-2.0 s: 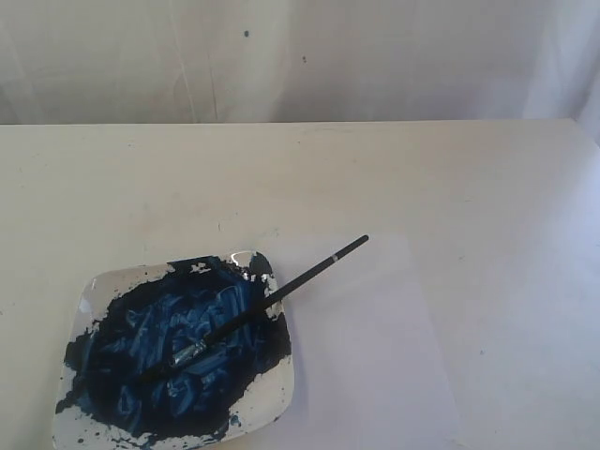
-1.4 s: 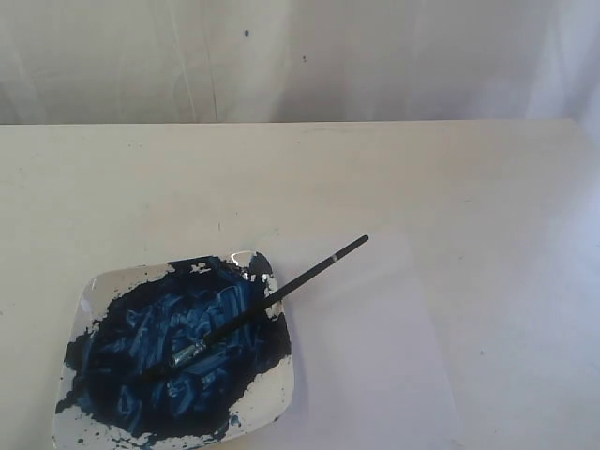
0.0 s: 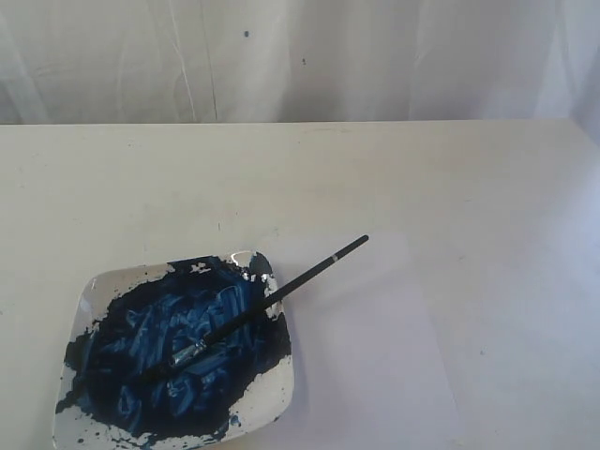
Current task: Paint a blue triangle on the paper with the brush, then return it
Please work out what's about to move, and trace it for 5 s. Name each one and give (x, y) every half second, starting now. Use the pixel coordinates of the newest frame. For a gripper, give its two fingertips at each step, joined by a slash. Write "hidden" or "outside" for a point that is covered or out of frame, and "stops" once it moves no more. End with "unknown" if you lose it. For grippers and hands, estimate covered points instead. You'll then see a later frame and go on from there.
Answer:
robot's left gripper: outside outside outside outside outside (145, 224)/(149, 225) (245, 225)/(248, 226) (269, 209)/(272, 209) (278, 239)/(280, 240) (284, 243)/(287, 244) (283, 251)/(285, 252)

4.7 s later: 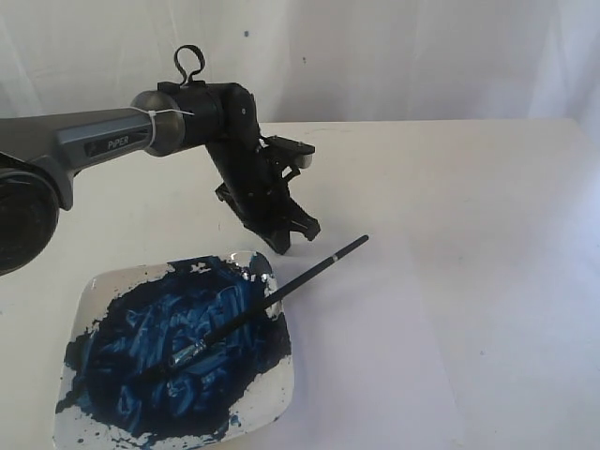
robot's left gripper: (283, 250)/(285, 251) (283, 250)/(285, 251) (281, 238)/(283, 239) (279, 243)/(281, 244) (277, 246)/(279, 247) stops
robot's right gripper: outside outside outside outside outside outside outside outside (494, 202)/(494, 202) (362, 216)/(362, 216) (336, 262)/(362, 277)

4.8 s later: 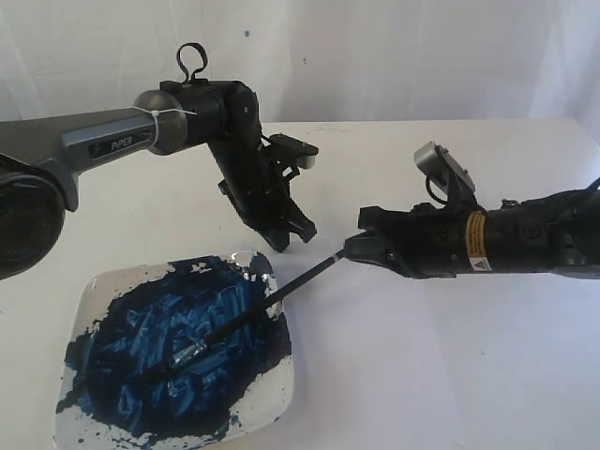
black paintbrush: (253, 308) (253, 308) (253, 308) (253, 308) (253, 308) (255, 309) (254, 310) (252, 310) (250, 311) (242, 310) (236, 288)
robot's right gripper: (346, 250)/(346, 250) (327, 253)/(368, 284) (319, 247)/(349, 277) (314, 250)/(341, 271) (286, 260)/(318, 275) (299, 261)/(318, 270) (300, 251)/(313, 260) (296, 248)/(307, 256) (288, 261)/(298, 268) (268, 248)/(276, 250) (258, 220)/(264, 217)

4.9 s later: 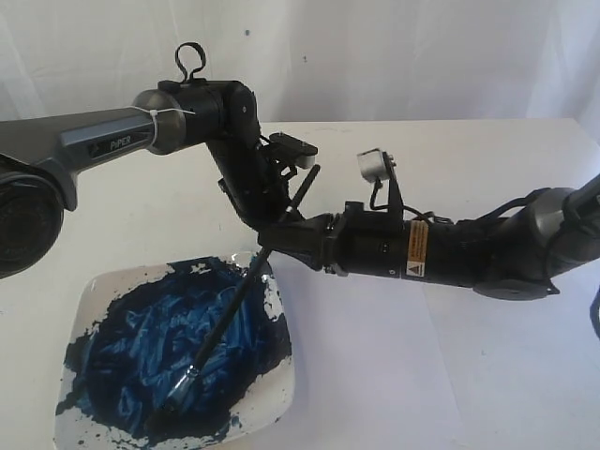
black paintbrush: (237, 297) (233, 249) (238, 247) (246, 246) (259, 248) (268, 268) (287, 269) (316, 218) (363, 219) (410, 236) (403, 261)
robot's right gripper: (260, 231)/(266, 229) (236, 210)/(242, 202) (237, 231)/(242, 222) (243, 218)/(248, 208) (253, 256)/(258, 246) (257, 237)/(264, 228) (280, 255)/(287, 247) (305, 209)/(313, 202) (362, 143)/(373, 135) (397, 221)/(408, 213) (392, 245)/(403, 239)

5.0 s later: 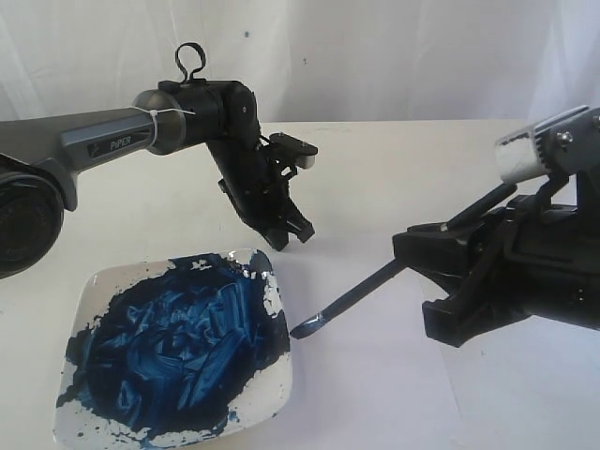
black paintbrush: (403, 261) (398, 272) (432, 251) (464, 230) (467, 201) (467, 215) (468, 241) (469, 267) (477, 258) (485, 246) (497, 226)
robot's right gripper: (392, 245)/(403, 239) (386, 264)/(397, 258) (419, 238)/(430, 233) (461, 213)/(474, 209) (462, 175)/(475, 170) (438, 192)/(450, 185) (448, 224)/(460, 218) (457, 252)/(470, 246) (468, 245)/(481, 239) (483, 234)/(496, 229) (491, 202)/(505, 196)

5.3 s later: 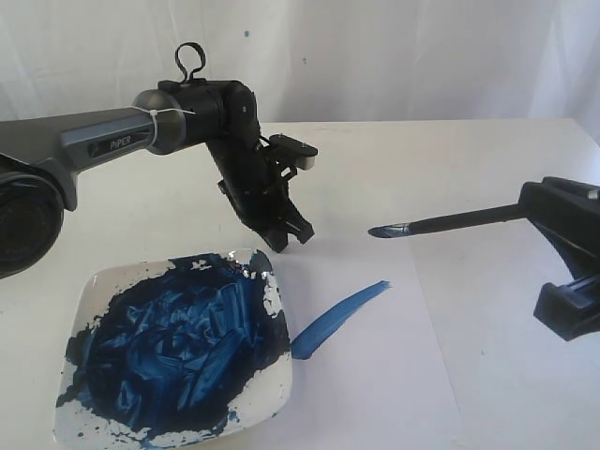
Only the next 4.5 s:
black paintbrush: (504, 214) (509, 209) (525, 244) (511, 263) (489, 300) (477, 293) (458, 269) (442, 244) (430, 223) (412, 200)
robot's left gripper: (281, 248)/(283, 249) (281, 248)/(283, 249) (281, 248)/(283, 249) (281, 248)/(283, 249) (281, 248)/(283, 249) (281, 248)/(283, 249) (282, 245)/(284, 246) (295, 217)/(297, 218) (300, 200)/(302, 202) (300, 200)/(302, 202)
robot's right gripper: (514, 194)/(528, 189) (541, 185)/(555, 181) (539, 212)/(554, 206) (518, 226)/(532, 219) (477, 285)/(489, 279) (463, 279)/(476, 273) (449, 244)/(462, 239) (434, 214)/(446, 209) (422, 192)/(434, 187) (399, 170)/(411, 164)

